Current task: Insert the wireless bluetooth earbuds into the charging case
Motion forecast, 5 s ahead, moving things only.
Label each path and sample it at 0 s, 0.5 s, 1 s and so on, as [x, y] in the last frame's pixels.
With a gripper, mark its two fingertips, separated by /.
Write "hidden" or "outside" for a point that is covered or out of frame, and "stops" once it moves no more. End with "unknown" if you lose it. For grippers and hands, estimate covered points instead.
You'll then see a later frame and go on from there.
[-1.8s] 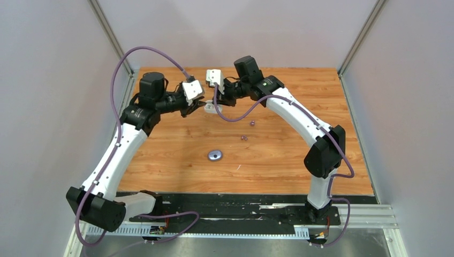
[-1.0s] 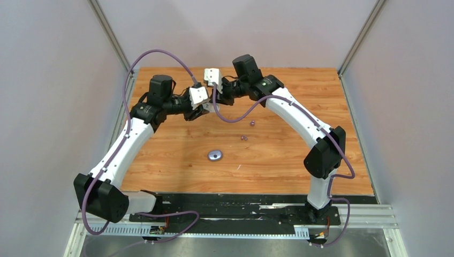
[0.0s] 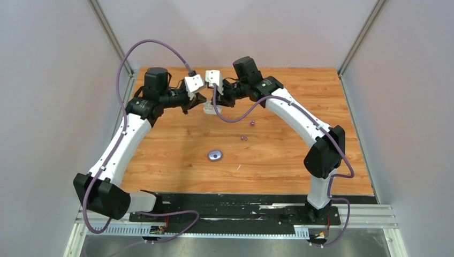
white charging case: [212, 109] [233, 119] [247, 126] stops
white earbud: [208, 102] [186, 124] [172, 139] [172, 139] [172, 139] [172, 139] [172, 139] hidden [170, 141] stops
robot's left gripper: [207, 100]/[207, 100] [201, 113]/[201, 113] [181, 125]/[187, 127] [172, 127]/[175, 128] [169, 127]/[173, 130] [170, 134]/[172, 138] [171, 139]/[172, 143] [173, 140]/[173, 141] [171, 136]/[173, 139] [171, 140]/[172, 141] [171, 141]/[172, 141]
robot's right gripper: [212, 103]/[212, 102] [232, 115]/[233, 113] [248, 120]/[248, 119] stops

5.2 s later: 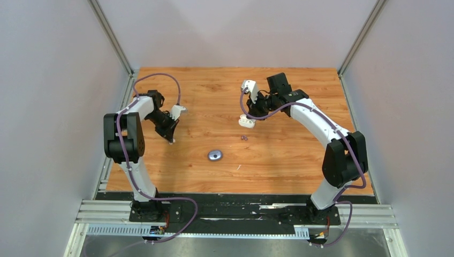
white charging case: [247, 122] [241, 117] [229, 114] [223, 114] [223, 114] [223, 115] [223, 115] [223, 115] [223, 114] [223, 110] [222, 105]
white earbud: [172, 141] [182, 116] hidden hidden hidden hidden hidden hidden hidden hidden hidden
robot's left gripper: [172, 141]/[172, 141] [190, 111]/[190, 111] [215, 111]/[215, 111] [219, 109]/[219, 109] [218, 110]/[218, 110] [216, 112]/[216, 112] [216, 114]/[216, 114] [217, 114]/[217, 114] [218, 110]/[218, 115] [208, 98]/[212, 115] [196, 97]/[206, 112]
robot's right gripper: [247, 117]/[248, 116] [240, 113]/[240, 112] [228, 105]/[228, 103] [223, 108]/[223, 107] [222, 109]/[222, 107] [222, 109]/[222, 108] [222, 110]/[222, 108] [221, 109]/[221, 107] [221, 108]/[221, 107] [221, 106]/[221, 104] [223, 102]/[223, 100]

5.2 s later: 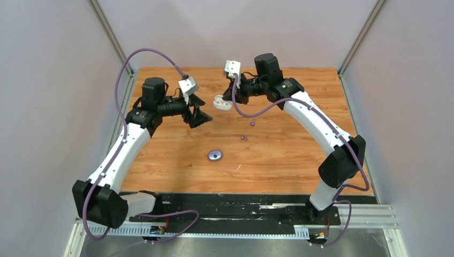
white charging case: [222, 103] [219, 100] [219, 100] [219, 101] [219, 102] [220, 98] [221, 94] [221, 93] [220, 95] [220, 100] [247, 117]
robot's left gripper: [205, 104]/[212, 117] [215, 104]/[219, 114] [219, 103]/[220, 107] [219, 103]/[220, 106] [218, 106]/[219, 109] [219, 104]/[219, 107] [220, 97]/[222, 99] [222, 97]/[223, 99] [221, 98]/[221, 100] [220, 100]/[221, 103] [208, 98]/[212, 106]
robot's right gripper: [223, 98]/[223, 97] [220, 95]/[220, 93] [219, 95]/[219, 94] [218, 97]/[220, 91] [224, 96]/[229, 81] [222, 107]/[223, 92] [218, 108]/[220, 92] [220, 104]/[222, 90] [220, 104]/[222, 93] [221, 105]/[222, 98] [251, 117]/[253, 114]

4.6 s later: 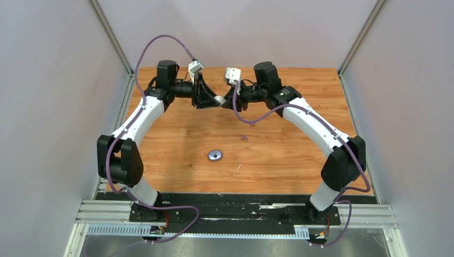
white charging case: [220, 101] [254, 121] [266, 147] stops
purple charging case: [215, 155] [215, 155] [215, 155] [215, 155] [215, 155] [215, 155] [214, 155] [217, 142] [225, 112] [228, 88] [225, 87]
robot's left gripper: [219, 99]/[220, 104] [206, 104]/[211, 110] [195, 125]/[204, 129] [192, 127]/[201, 130] [176, 123]/[188, 122] [173, 123]/[185, 120] [172, 123]/[183, 119] [180, 127]/[189, 121] [204, 104]/[209, 106] [219, 89]/[222, 100] [222, 92]/[223, 96]
robot's right gripper: [223, 105]/[224, 100] [256, 123]/[258, 120] [266, 149]/[268, 148] [266, 130]/[273, 125] [229, 143]/[228, 130] [219, 154]/[214, 140] [218, 158]/[214, 149] [218, 155]/[215, 147] [231, 106]/[233, 97] [228, 96]/[231, 85] [223, 94]/[226, 83]

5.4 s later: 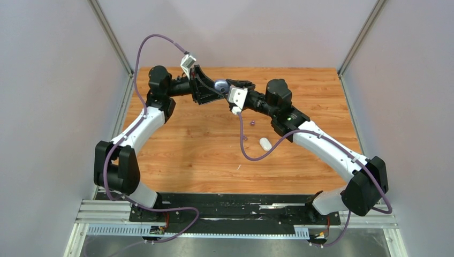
purple charging case: [222, 87] [222, 87] [222, 93] [224, 104] [224, 105] [225, 106] [226, 105] [225, 105] [225, 105] [223, 106] [220, 119]
robot's left gripper: [223, 89]/[224, 95] [225, 89]/[225, 92] [225, 92]/[225, 95] [224, 107]/[224, 111] [224, 108]/[224, 113] [225, 110]/[225, 114] [226, 108]/[226, 112] [226, 108]/[226, 113] [225, 107]/[225, 113] [207, 102]/[212, 114] [195, 104]/[203, 114]
robot's right gripper: [223, 93]/[226, 83] [223, 94]/[226, 83] [226, 98]/[232, 78] [228, 111]/[231, 97] [228, 105]/[231, 96] [233, 93]/[238, 82] [232, 103]/[234, 95] [228, 103]/[228, 100] [228, 101]/[228, 100] [227, 103]/[227, 101] [221, 115]/[221, 114]

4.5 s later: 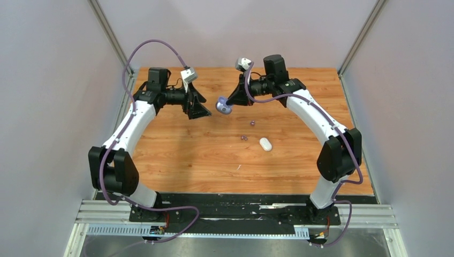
purple charging case: [223, 106] [220, 119] [220, 139] [219, 146] [219, 150] stops
robot's left gripper: [207, 102]/[212, 114] [194, 104]/[203, 114] [166, 101]/[182, 104] [163, 105]/[180, 106] [165, 106]/[182, 108] [171, 110]/[186, 109] [181, 110]/[193, 110] [149, 99]/[169, 102] [152, 102]/[171, 103] [159, 103]/[176, 104] [165, 105]/[181, 105]
robot's right gripper: [227, 103]/[227, 101] [221, 115]/[221, 114] [222, 135]/[222, 134] [222, 146]/[222, 145] [220, 145]/[220, 142] [224, 131]/[225, 127] [250, 129]/[251, 126] [248, 141]/[248, 136] [245, 141]/[245, 137] stops

